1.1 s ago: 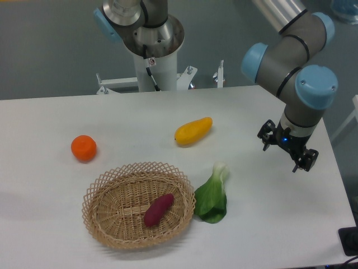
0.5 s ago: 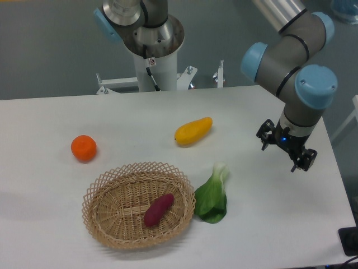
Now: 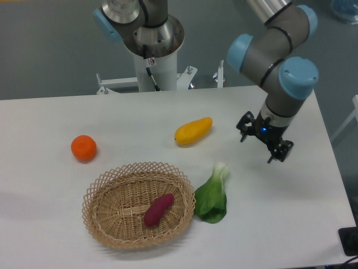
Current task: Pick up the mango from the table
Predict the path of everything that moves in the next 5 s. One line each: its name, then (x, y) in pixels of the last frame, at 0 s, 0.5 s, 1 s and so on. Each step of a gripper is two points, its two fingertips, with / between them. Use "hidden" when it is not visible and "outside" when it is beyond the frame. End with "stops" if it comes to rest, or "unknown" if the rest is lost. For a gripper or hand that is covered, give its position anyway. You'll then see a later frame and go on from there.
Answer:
yellow mango: (194, 131) (194, 131) (194, 131) (194, 131) (194, 131) (194, 131) (194, 131) (194, 132) (200, 134) (211, 136) (224, 139)
gripper: (268, 160)/(243, 141) (238, 149)/(215, 129) (212, 140)/(193, 119) (205, 136)/(188, 114) (205, 140)/(188, 120) (199, 139)/(182, 118) (198, 143)/(181, 124) (197, 143)/(181, 124) (201, 143)/(190, 131) (212, 146)/(201, 135) (227, 150)/(213, 139)

